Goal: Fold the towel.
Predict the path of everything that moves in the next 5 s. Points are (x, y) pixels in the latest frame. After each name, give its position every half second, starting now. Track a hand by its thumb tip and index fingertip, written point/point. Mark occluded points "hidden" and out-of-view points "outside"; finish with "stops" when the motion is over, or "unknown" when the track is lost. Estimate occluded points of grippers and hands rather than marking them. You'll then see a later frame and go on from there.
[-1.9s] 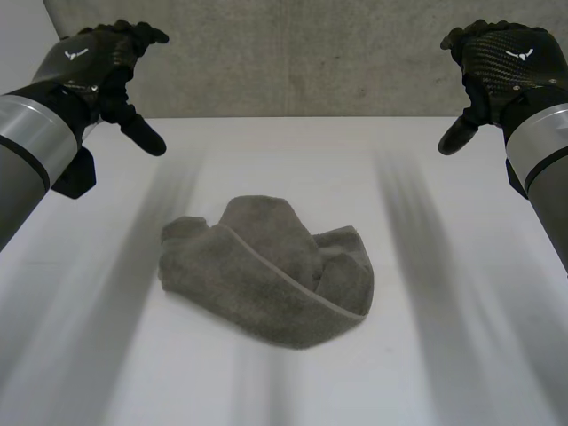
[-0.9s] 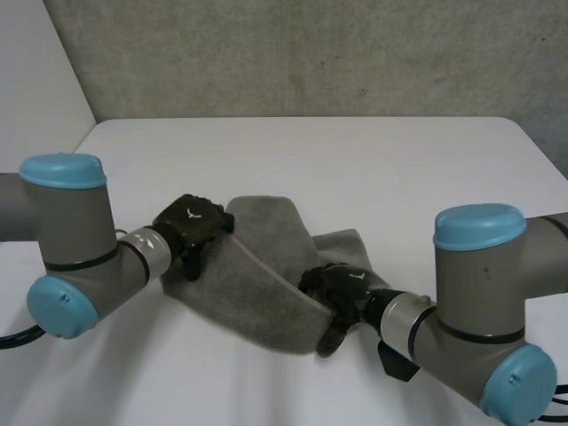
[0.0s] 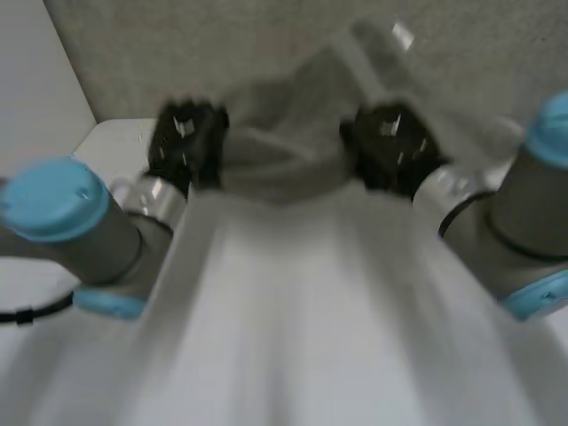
gray towel: (328, 129) (322, 176) (315, 223) (312, 241) (310, 241) (298, 245) (291, 243) (298, 229) (342, 158) (315, 200) (288, 173)
left robot hand: (209, 183)/(223, 133) (214, 212)/(232, 169) (220, 242)/(242, 206) (213, 264)/(239, 235) (204, 265)/(230, 234) (191, 234)/(216, 198) (186, 225)/(210, 187) (181, 212)/(202, 174) (177, 163)/(186, 122) (193, 160)/(203, 126) (167, 180)/(177, 148)
right robot hand: (368, 179)/(347, 142) (393, 238)/(370, 191) (419, 298)/(393, 240) (432, 323)/(407, 261) (423, 322)/(401, 267) (377, 329)/(354, 282) (383, 290)/(360, 249) (373, 267)/(355, 217) (484, 96)/(446, 70) (430, 149)/(408, 119) (405, 190)/(389, 164)

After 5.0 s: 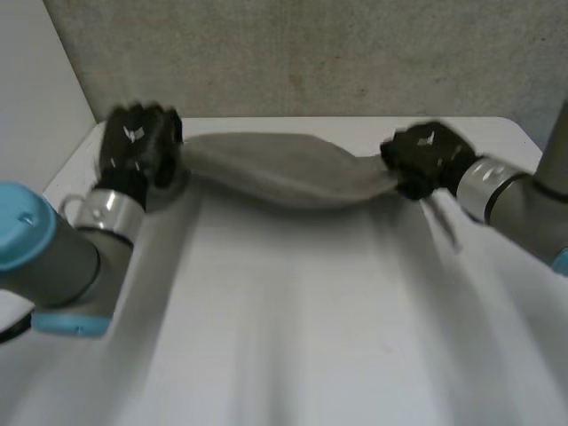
gray towel: (288, 173) (297, 208) (301, 223) (301, 224) (301, 225) (305, 222) (326, 196) (311, 106) (311, 167) (325, 222) (335, 253)
left robot hand: (167, 180)/(177, 148) (176, 242)/(184, 214) (172, 269)/(182, 238) (158, 273)/(174, 235) (150, 279)/(169, 238) (151, 272)/(164, 237) (109, 174)/(125, 145) (95, 32)/(109, 25) (142, 171)/(155, 148) (137, 227)/(152, 201) (122, 241)/(138, 217)
right robot hand: (405, 190)/(389, 164) (421, 256)/(412, 228) (435, 280)/(426, 251) (447, 275)/(434, 247) (456, 272)/(441, 244) (469, 256)/(453, 227) (532, 167)/(510, 136) outside (436, 235)/(414, 209) (480, 228)/(458, 201) (519, 222)/(498, 196)

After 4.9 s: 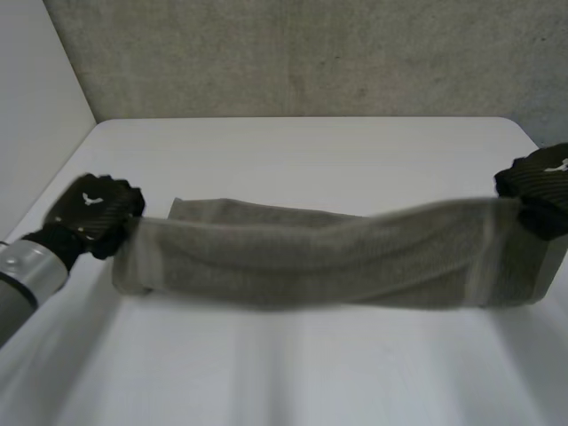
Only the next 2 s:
gray towel: (337, 256) (325, 240) (313, 224) (310, 209) (318, 193)
left robot hand: (120, 241)/(136, 217) (129, 241)/(145, 217) (138, 240)/(155, 216) (123, 198)/(139, 173) (73, 92)/(85, 65)
right robot hand: (524, 220)/(502, 193) (500, 232)/(479, 205) (477, 243)/(457, 217) (488, 215)/(468, 187) (548, 128)/(532, 95)

